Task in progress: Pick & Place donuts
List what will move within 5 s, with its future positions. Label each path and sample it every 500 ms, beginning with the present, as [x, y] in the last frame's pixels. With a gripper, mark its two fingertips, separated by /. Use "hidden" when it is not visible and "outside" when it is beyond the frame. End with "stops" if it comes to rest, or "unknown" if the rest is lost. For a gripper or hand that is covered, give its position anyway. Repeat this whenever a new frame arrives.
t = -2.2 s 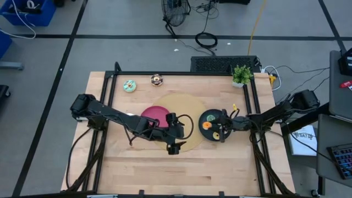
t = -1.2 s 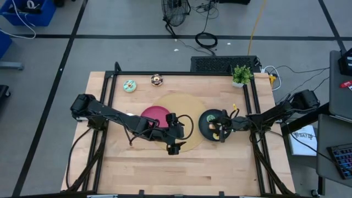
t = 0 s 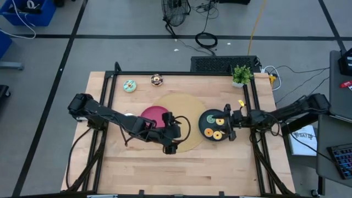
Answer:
robot's left gripper: [182, 122]/[184, 139] [176, 120]/[179, 136] [163, 117]/[166, 132] [157, 120]/[161, 132] [156, 120]/[159, 132] [127, 112]/[138, 119] [122, 115]/[134, 121] [120, 118]/[131, 125] [120, 118]/[129, 127] [124, 118]/[132, 128] [124, 119]/[132, 129]
robot's right gripper: [213, 125]/[212, 117] [218, 126]/[217, 118] [220, 124]/[220, 116] [222, 121]/[221, 113] stops

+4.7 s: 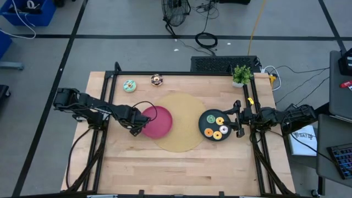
white sprinkled donut: hidden hidden hidden hidden hidden [157, 114] [157, 124] hidden hidden hidden [153, 131]
robot's left gripper: [124, 119]/[132, 128] [124, 121]/[132, 128] [125, 120]/[130, 126] [127, 120]/[134, 124] [147, 120]/[153, 124] [154, 115]/[159, 121] [154, 125]/[158, 131] [147, 128]/[151, 135] [150, 129]/[154, 135] [146, 127]/[151, 133] [146, 126]/[153, 135]

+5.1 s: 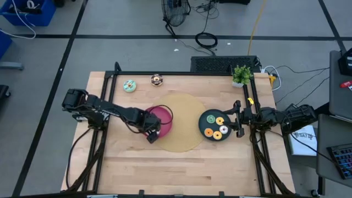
mint frosted donut: [130, 86] [130, 86] [130, 86] [130, 86] [130, 86] [130, 86] [130, 86] [129, 86] [129, 86] [133, 87] [144, 90]
robot's left gripper: [146, 127]/[153, 136] [144, 129]/[151, 138] [138, 112]/[147, 119] [127, 90]/[139, 93] [121, 82]/[133, 84] [124, 85]/[135, 86] [123, 87]/[134, 89] [122, 87]/[133, 89] [123, 88]/[134, 89] [126, 88]/[133, 90] [142, 90]/[147, 93]

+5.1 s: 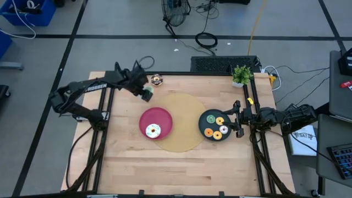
mint frosted donut: [147, 91] [152, 109] hidden hidden hidden [150, 123] stops
robot's left gripper: [144, 93]/[149, 96] [149, 109]/[153, 115] [146, 114]/[151, 120] [146, 118]/[150, 124] [144, 119]/[150, 125] [143, 120]/[150, 129] [143, 120]/[151, 128] [145, 113]/[153, 121] [143, 90]/[153, 95] [155, 80]/[163, 86] [153, 78]/[161, 84]

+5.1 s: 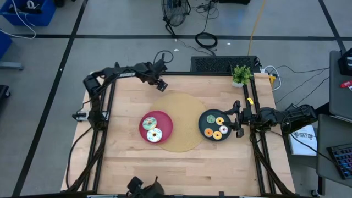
chocolate drizzled donut: [157, 80] hidden hidden hidden hidden hidden hidden [173, 78] [180, 88] [183, 103] [184, 114]
robot's left gripper: [152, 79]/[160, 85] [150, 80]/[159, 84] [151, 81]/[160, 85] [152, 81]/[159, 84] [153, 81]/[158, 84] [153, 81]/[158, 84] [156, 79]/[162, 82] [169, 77]/[174, 82] [177, 87]/[180, 93] [180, 101]/[182, 108] [181, 112]/[182, 120]

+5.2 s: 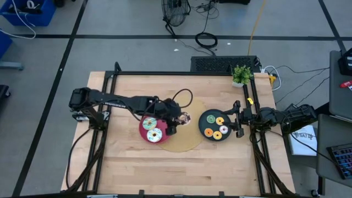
chocolate drizzled donut: [184, 119] [181, 126] [179, 131] [179, 130] [179, 123] [178, 113] [180, 110] [190, 114] [194, 110] [186, 111] [179, 113]
robot's left gripper: [180, 115]/[181, 123] [175, 124]/[177, 132] [175, 129]/[176, 137] [175, 129]/[176, 136] [177, 119]/[176, 127] [176, 106]/[174, 113] [176, 103]/[173, 110] [187, 111]/[189, 120] [191, 111]/[195, 115] [191, 108]/[195, 113] [182, 111]/[185, 118]

